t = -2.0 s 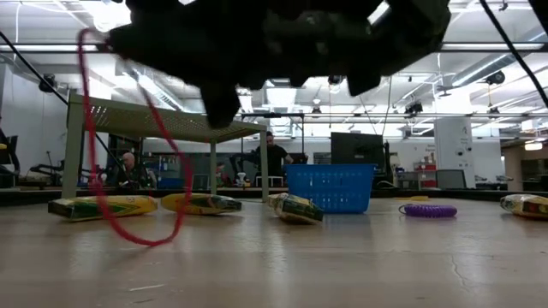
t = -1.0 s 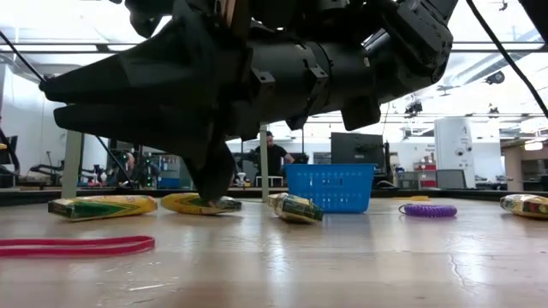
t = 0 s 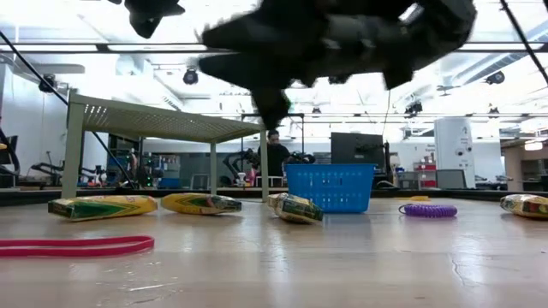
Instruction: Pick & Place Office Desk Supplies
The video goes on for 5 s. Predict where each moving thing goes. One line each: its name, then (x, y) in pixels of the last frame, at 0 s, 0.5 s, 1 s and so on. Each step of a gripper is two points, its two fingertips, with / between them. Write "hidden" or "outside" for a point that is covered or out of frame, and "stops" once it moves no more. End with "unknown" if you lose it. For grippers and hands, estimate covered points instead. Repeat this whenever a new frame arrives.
robot's left gripper: (183, 14)/(178, 2) (182, 16)/(177, 4) (182, 17)/(176, 5) (181, 17)/(176, 5) (181, 17)/(176, 6) (179, 1)/outside (207, 57)/(202, 40) (179, 52)/(173, 29) (136, 41)/outside (87, 137)/outside (107, 191)/(46, 165)
robot's right gripper: (210, 41)/(206, 62) (355, 72)/(349, 83) (402, 96)/(395, 103) stops

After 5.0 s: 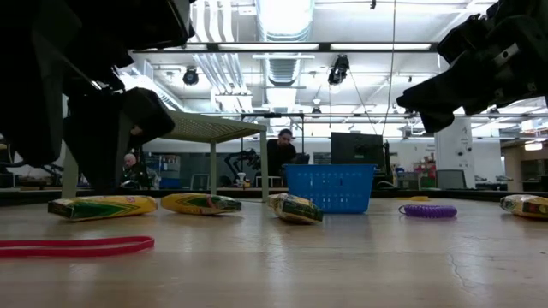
red rubber band: (63, 246) (63, 246) (63, 246) (64, 245) (67, 239) (68, 209) (62, 111) hidden hidden hidden hidden
robot's left gripper: (107, 191)/(46, 165) (122, 202)/(85, 192) (101, 214)/(56, 204) (76, 256)/(16, 254) (69, 255)/(68, 255) (94, 182)/(93, 181) outside outside outside outside outside

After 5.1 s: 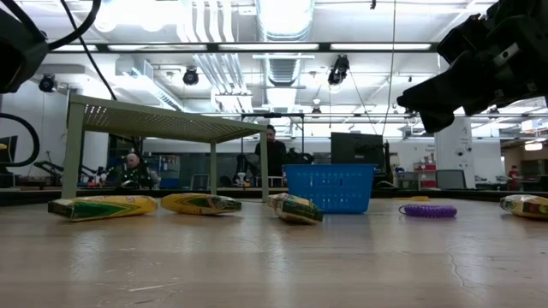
robot's right gripper: (403, 98)/(398, 103) (403, 98)/(398, 103) (403, 98)/(399, 103) (403, 98)/(398, 103) (403, 98)/(398, 103) (403, 98)/(399, 103) (403, 98)/(398, 103) (403, 98)/(398, 103) (403, 98)/(398, 103) (401, 89)/(397, 95) outside

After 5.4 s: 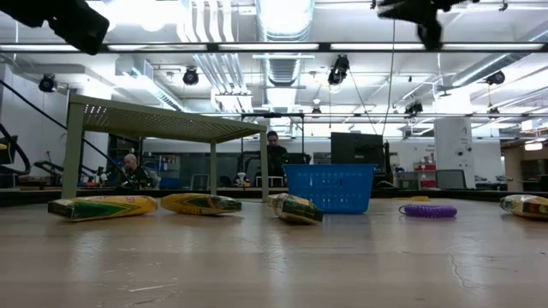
robot's right gripper: (377, 9)/(377, 15) outside (392, 74)/(396, 75) (403, 126)/(407, 125) (393, 156)/(397, 155) (401, 183)/(405, 183) (422, 190)/(426, 189) (417, 195)/(421, 195) (423, 199)/(427, 198) (424, 199)/(424, 198) (413, 189)/(413, 189)

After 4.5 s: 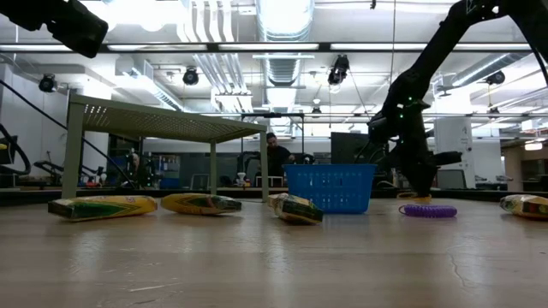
yellow rubber band: (415, 198) (405, 192) (386, 150) (350, 86) (344, 38) (336, 25) (271, 28) hidden hidden hidden hidden
robot's right gripper: (424, 199)/(424, 198) (413, 189)/(413, 189) (390, 137)/(390, 137) (353, 71)/(353, 71) (342, 26)/(342, 26) outside outside outside outside outside outside

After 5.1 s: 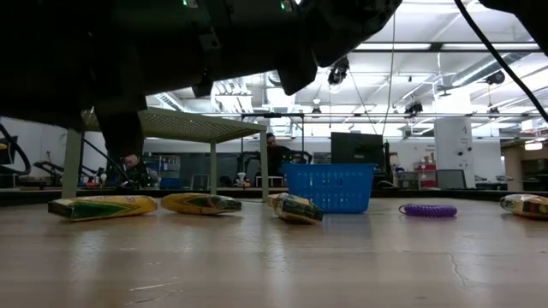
robot's right gripper: outside outside outside outside outside outside outside (438, 67)/(444, 75) (453, 107)/(478, 116) (485, 152)/(540, 156) (508, 185)/outside

